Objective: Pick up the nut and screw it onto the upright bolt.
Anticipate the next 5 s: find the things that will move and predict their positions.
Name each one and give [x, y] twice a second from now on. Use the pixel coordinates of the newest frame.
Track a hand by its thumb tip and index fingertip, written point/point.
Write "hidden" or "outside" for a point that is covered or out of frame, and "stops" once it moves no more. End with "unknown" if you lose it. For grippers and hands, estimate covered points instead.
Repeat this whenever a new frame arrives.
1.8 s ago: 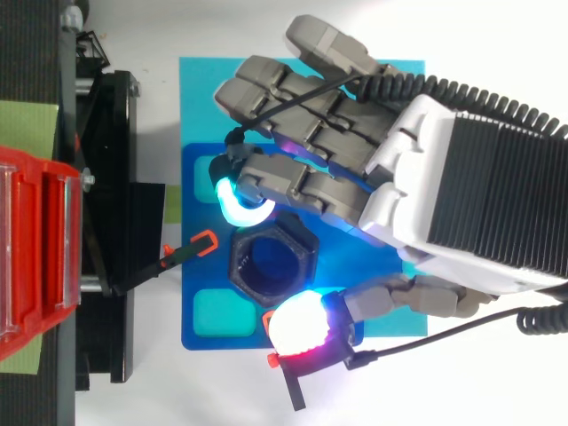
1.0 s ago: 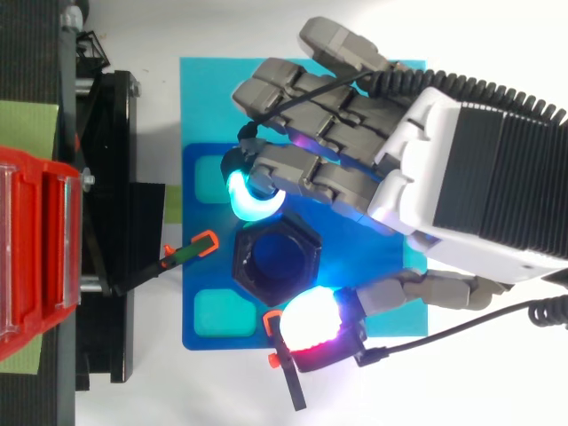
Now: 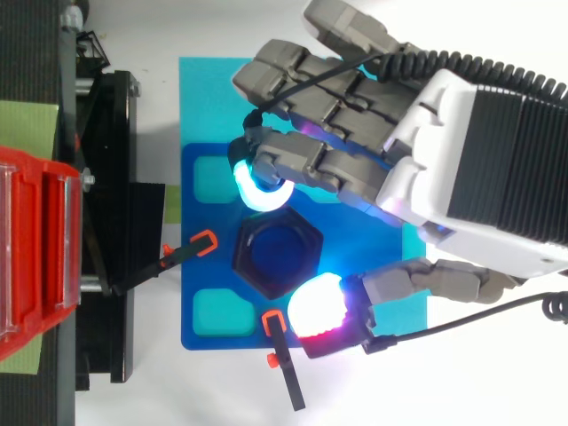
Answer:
five-fingered robot hand: [309, 294]/[268, 199] [298, 295]/[251, 186] [288, 301]/[232, 180] [279, 335]/[206, 209] [280, 368]/[217, 243] [286, 359]/[222, 238] [288, 348]/[231, 233] [293, 320]/[248, 217] [300, 286]/[276, 198] [299, 275]/[275, 193] [293, 279]/[229, 175]

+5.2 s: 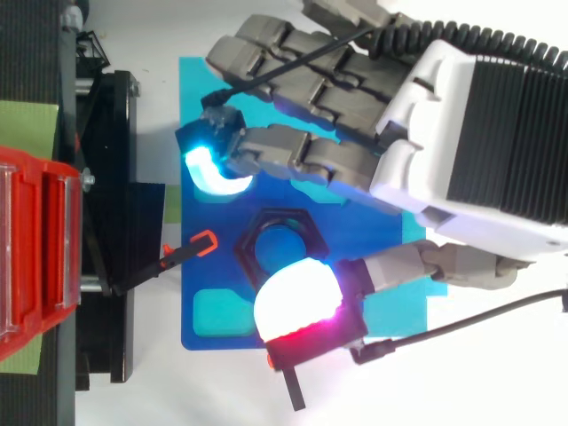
five-fingered robot hand: [288, 289]/[217, 181] [284, 332]/[237, 227] [292, 326]/[266, 231] [291, 315]/[254, 212] [291, 305]/[242, 194] [290, 295]/[230, 176] [283, 359]/[211, 233] [279, 402]/[201, 275] [284, 379]/[222, 267] [286, 356]/[234, 253] [288, 324]/[245, 227]

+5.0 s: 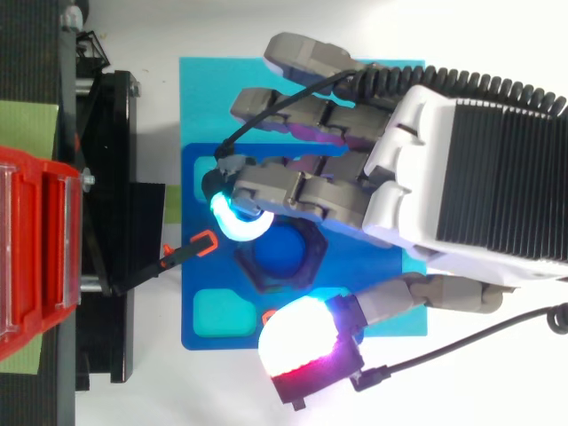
five-fingered robot hand: [288, 324]/[245, 227] [296, 290]/[269, 207] [298, 271]/[260, 179] [293, 288]/[211, 161] [292, 315]/[192, 182] [299, 331]/[193, 210] [302, 327]/[202, 210] [304, 318]/[212, 204] [307, 316]/[221, 203] [309, 317]/[229, 204] [308, 334]/[225, 219]

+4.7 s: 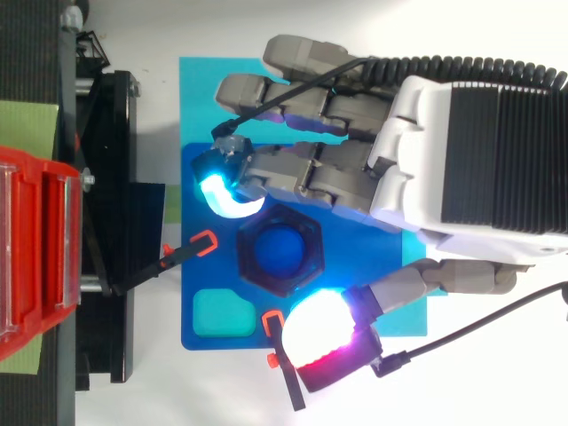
five-fingered robot hand: [310, 318]/[233, 205] [306, 344]/[221, 229] [307, 350]/[222, 233] [310, 349]/[226, 233] [315, 317]/[252, 217] [321, 277]/[283, 196] [319, 297]/[251, 213] [314, 351]/[226, 258] [312, 368]/[217, 272] [312, 359]/[217, 266] [313, 350]/[221, 260]

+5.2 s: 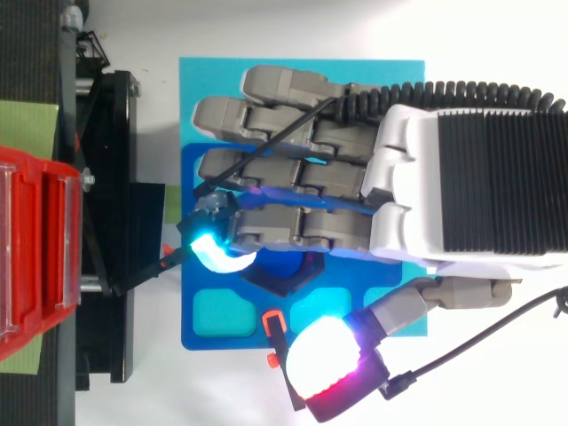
five-fingered robot hand: [314, 347]/[223, 259] [317, 313]/[242, 232] [324, 265]/[286, 200] [332, 231]/[282, 158] [337, 240]/[246, 154] [327, 329]/[207, 226] [318, 364]/[195, 256] [312, 372]/[192, 263] [311, 370]/[194, 261] [318, 356]/[206, 252] [320, 342]/[216, 240]

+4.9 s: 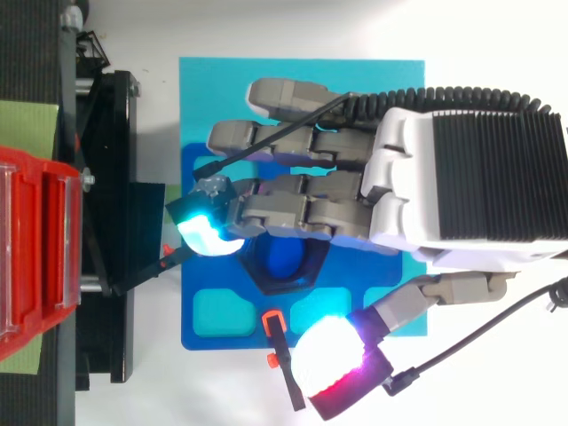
five-fingered robot hand: [319, 346]/[212, 243] [321, 326]/[233, 229] [322, 306]/[254, 215] [318, 293]/[246, 201] [312, 312]/[197, 209] [315, 332]/[204, 242] [302, 328]/[204, 248] [302, 319]/[222, 245] [304, 297]/[236, 227] [305, 277]/[258, 206] [299, 274]/[256, 196]

